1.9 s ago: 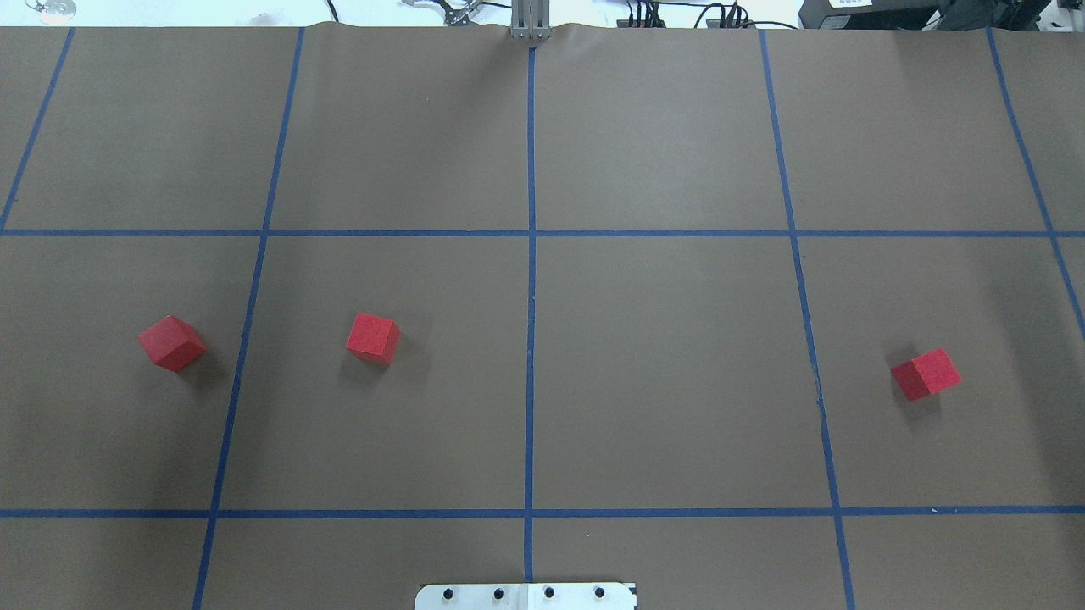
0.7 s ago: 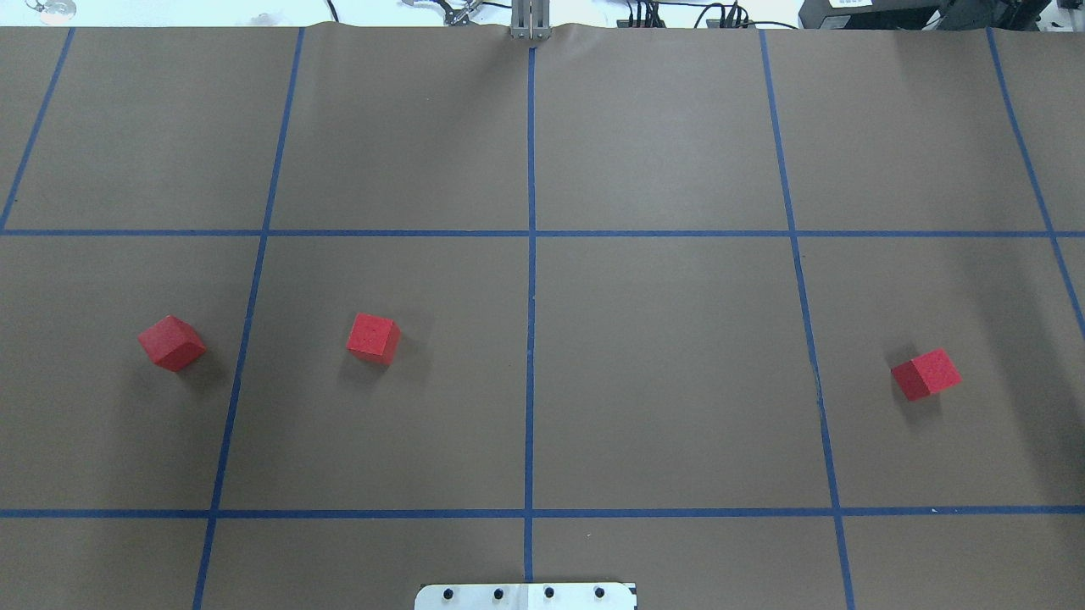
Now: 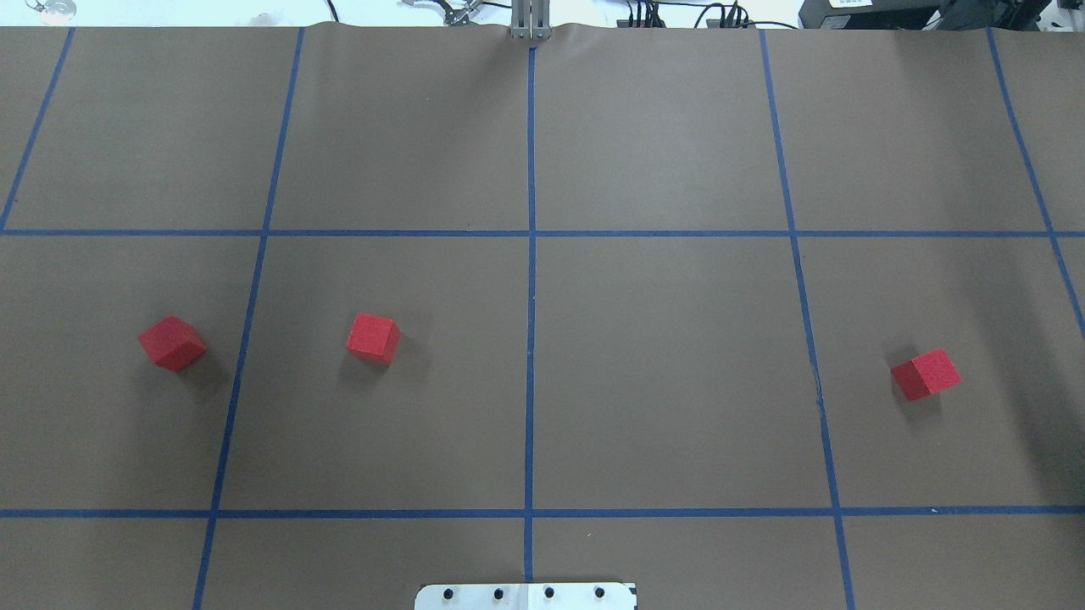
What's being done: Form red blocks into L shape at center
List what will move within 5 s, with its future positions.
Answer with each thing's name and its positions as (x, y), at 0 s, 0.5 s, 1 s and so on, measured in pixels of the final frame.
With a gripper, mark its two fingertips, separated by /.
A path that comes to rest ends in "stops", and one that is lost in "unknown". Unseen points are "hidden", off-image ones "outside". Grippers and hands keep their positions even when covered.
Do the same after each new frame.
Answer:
red block: (926, 374) (926, 374) (926, 374) (926, 374) (920, 371) (856, 322) (695, 290) (588, 314) (539, 342) (526, 350) (522, 358)
robot's right gripper: outside (1004, 278)/(1063, 269) (908, 346)/(968, 335) (906, 370)/(964, 358) (912, 372)/(945, 364) (843, 319)/(877, 312) (677, 278)/(714, 275) (555, 305)/(593, 306) (521, 339)/(558, 340) (507, 347)/(543, 349) (507, 353)/(543, 355)

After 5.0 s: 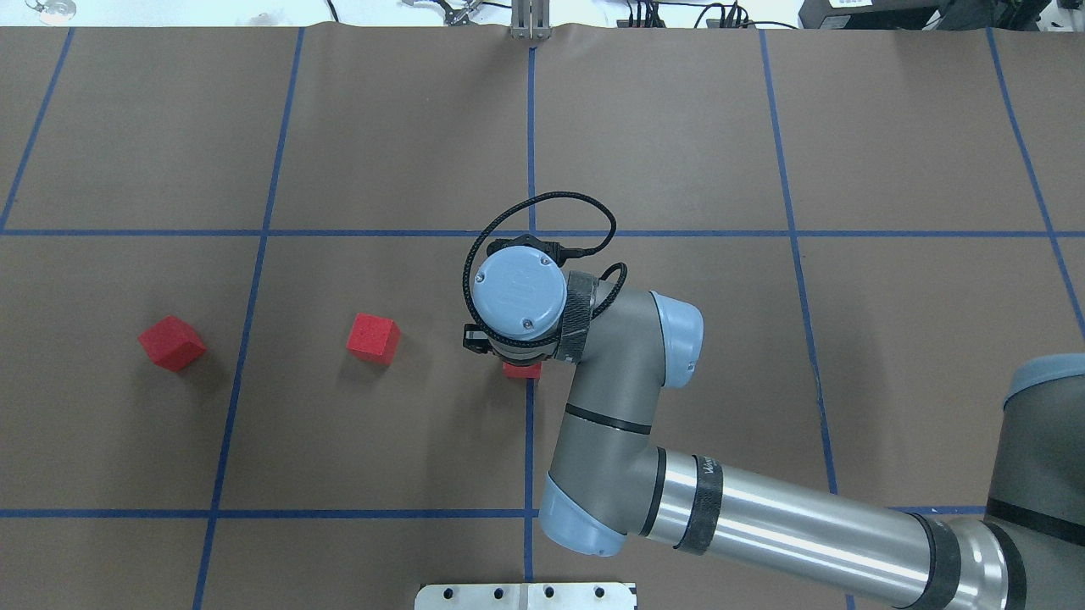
robot's left gripper: outside outside outside (21, 130)/(72, 164) (219, 222)/(273, 239) (322, 309)/(382, 319) (336, 325)/(398, 338) (341, 322)/(400, 342) (348, 325)/(404, 343) (352, 328)/(402, 344) (374, 326)/(408, 337)
robot's right gripper: (507, 353)/(543, 355) (509, 354)/(546, 356) (503, 319)/(570, 324) (643, 203)/(716, 208) (889, 143)/(958, 131) (1001, 150)/(1066, 133) stops

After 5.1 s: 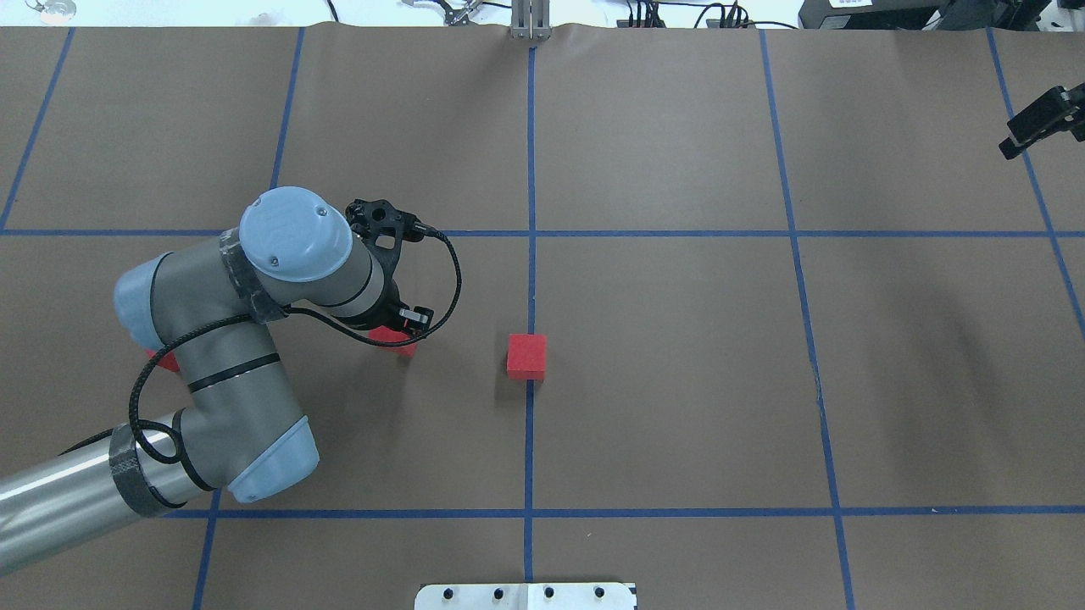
red block: (393, 334) (465, 306) (523, 289) (532, 299) (533, 310) (532, 316) stops
robot's left gripper: (383, 321)/(417, 331) (455, 295)/(494, 299) (508, 278)/(547, 279) (516, 290)/(553, 292) (518, 305)/(554, 307) (518, 308)/(555, 311) (512, 312)/(548, 314) (512, 316)/(548, 318) stops

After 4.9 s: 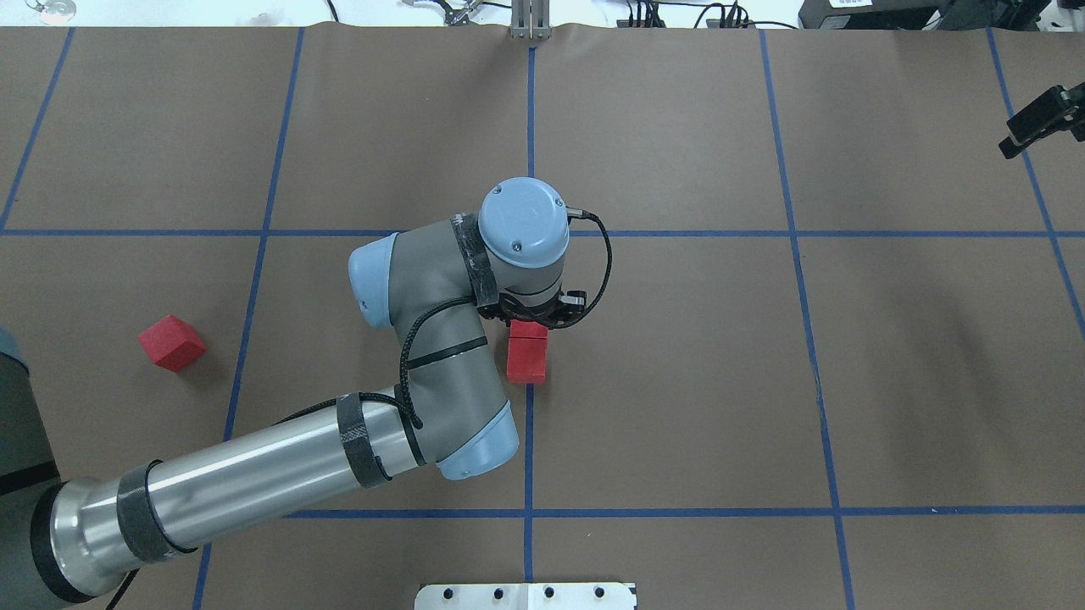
robot's left gripper: (513, 321)/(549, 323) (513, 321)/(549, 323) (513, 321)/(549, 324) (513, 321)/(549, 324) (512, 319)/(549, 323) (500, 314)/(562, 319) (465, 289)/(528, 301) (300, 259)/(354, 289) (160, 270)/(199, 312) (120, 301)/(158, 343) (130, 314)/(168, 354)

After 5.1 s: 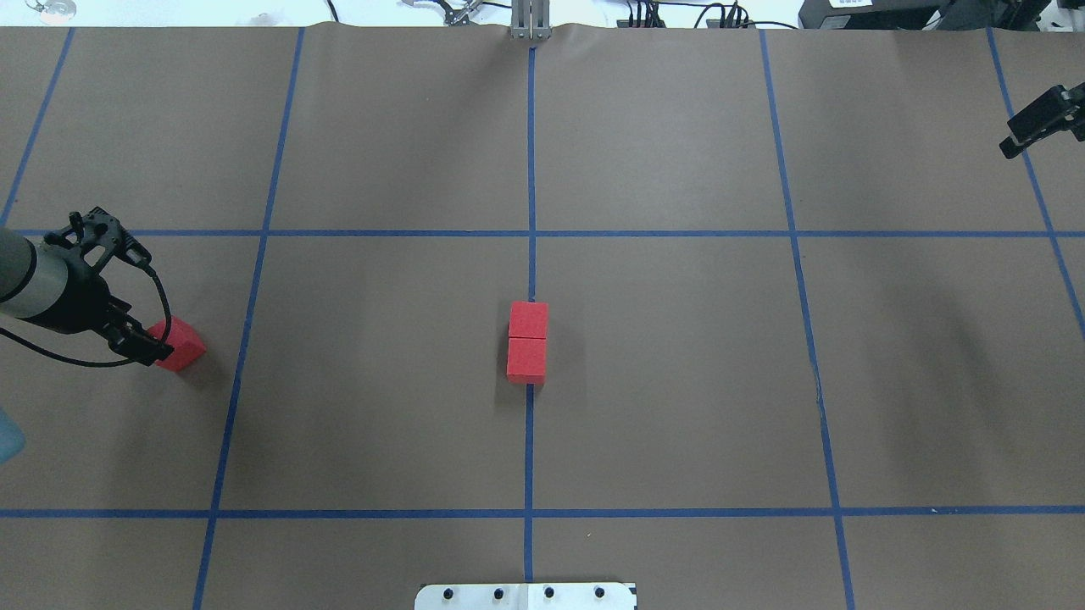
red block: (173, 342) (174, 344) (193, 332) (231, 301) (294, 243) (348, 218) (386, 239) (402, 262) (429, 267) (479, 284) (488, 302)
robot's left gripper: (132, 318)/(170, 357) (139, 327)/(175, 365) (156, 334)/(178, 357) (215, 295)/(235, 319) (280, 228)/(301, 255) (327, 213)/(348, 241) (371, 231)/(388, 263) (391, 247)/(392, 284) (457, 253)/(455, 288) (485, 277)/(480, 310) (484, 284)/(479, 318)

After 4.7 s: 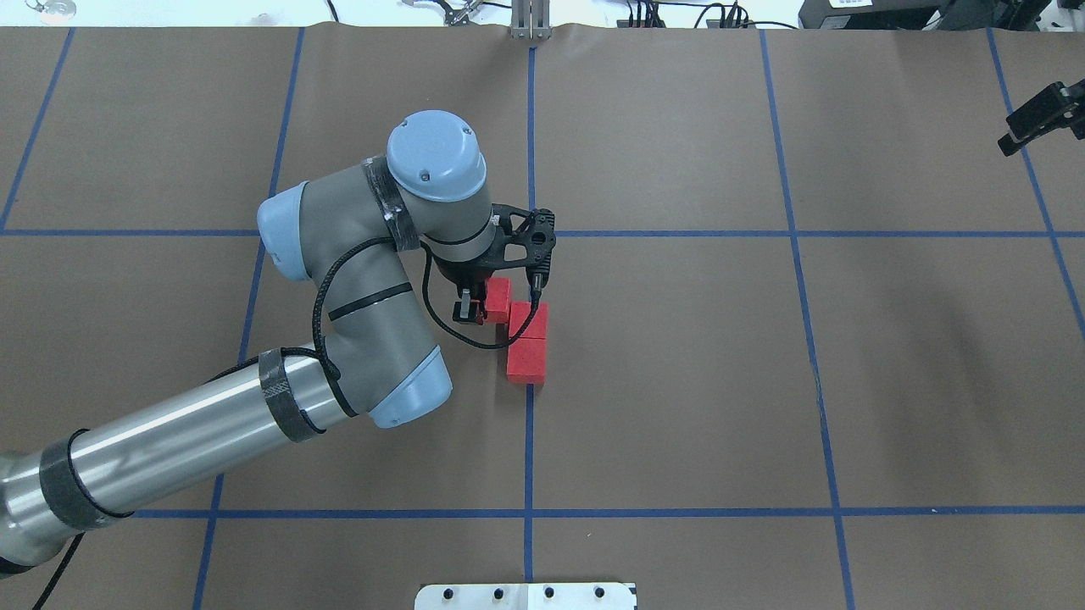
red block: (490, 300) (485, 304) (481, 307) (483, 313) (487, 326) stops
robot's left gripper: (486, 282)/(480, 315) (479, 287)/(475, 320) (476, 290)/(473, 323) (479, 301)/(475, 335) (482, 308)/(479, 341) (483, 312)/(480, 345) (485, 312)/(482, 345) (486, 312)/(484, 345) (486, 312)/(484, 345) (486, 312)/(484, 346) (483, 299)/(481, 355)

